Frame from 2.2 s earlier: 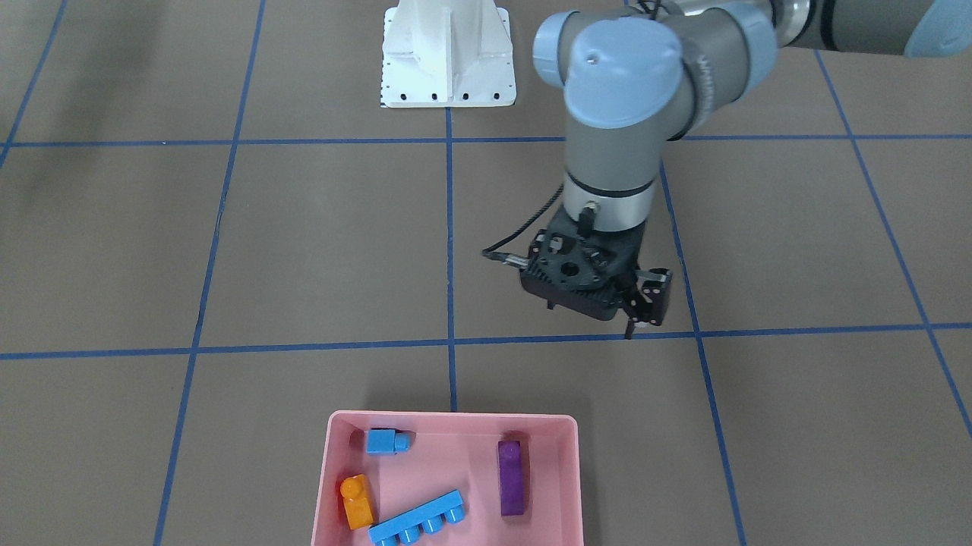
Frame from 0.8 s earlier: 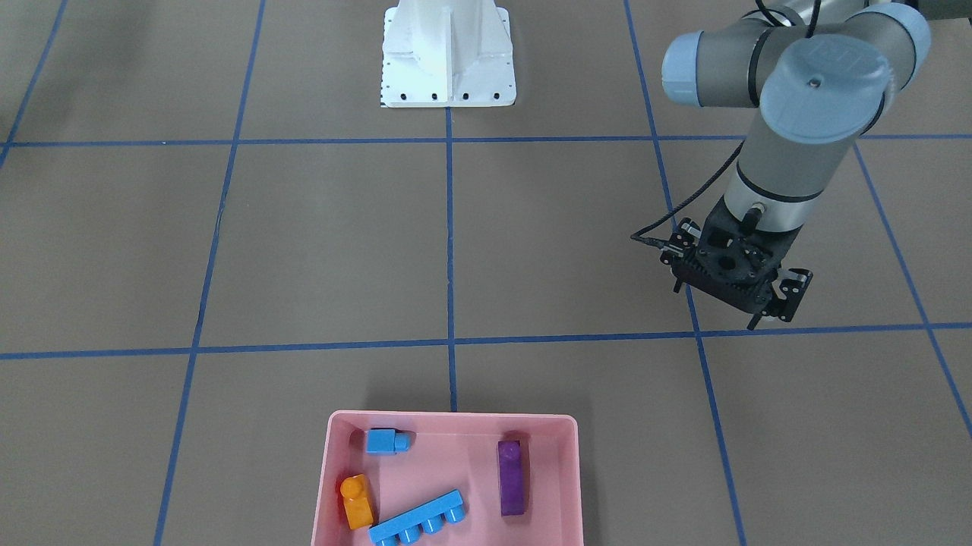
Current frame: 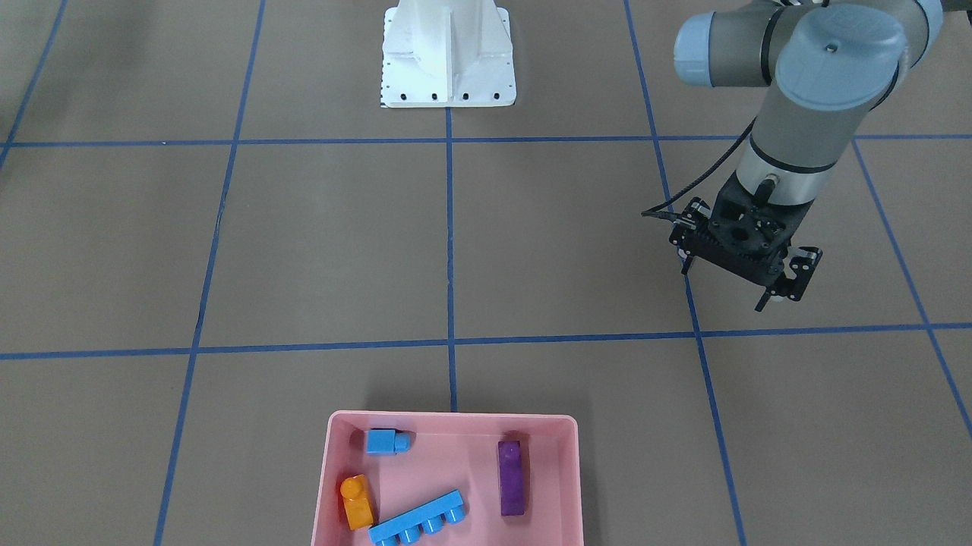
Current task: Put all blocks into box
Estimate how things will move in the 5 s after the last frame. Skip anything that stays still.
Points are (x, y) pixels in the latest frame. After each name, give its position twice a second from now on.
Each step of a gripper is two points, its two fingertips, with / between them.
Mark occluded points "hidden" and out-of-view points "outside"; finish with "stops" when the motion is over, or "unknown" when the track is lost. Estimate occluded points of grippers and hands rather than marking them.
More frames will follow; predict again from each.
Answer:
robot's left gripper: (757, 306)/(690, 272) (755, 299)/(689, 266) (754, 298)/(687, 265) (755, 297)/(689, 264) (761, 288)/(695, 256) (767, 281)/(701, 250) (770, 278)/(703, 247) stops

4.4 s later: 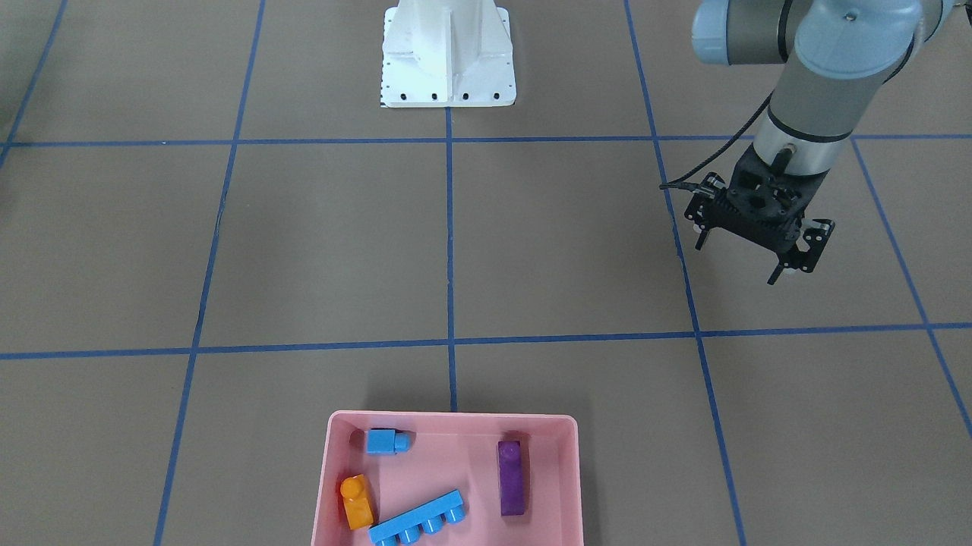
green block: hidden hidden (3, 234) (58, 271) (167, 344) (276, 418) (333, 461) (378, 473) (399, 479) stops
long blue block: (418, 520) (418, 520) (418, 520) (418, 520) (418, 520) (418, 520) (424, 525) (432, 532) stops
robot's left gripper: (769, 279)/(703, 248) (771, 280)/(705, 249) (870, 273)/(795, 242) outside/(957, 225) outside outside outside outside outside outside outside
robot's right gripper: outside outside outside (14, 252)/outside (126, 318)/(102, 319) (285, 432)/(260, 426) (363, 513)/(337, 506) (406, 486)/(334, 467) (230, 374)/(146, 370) outside outside

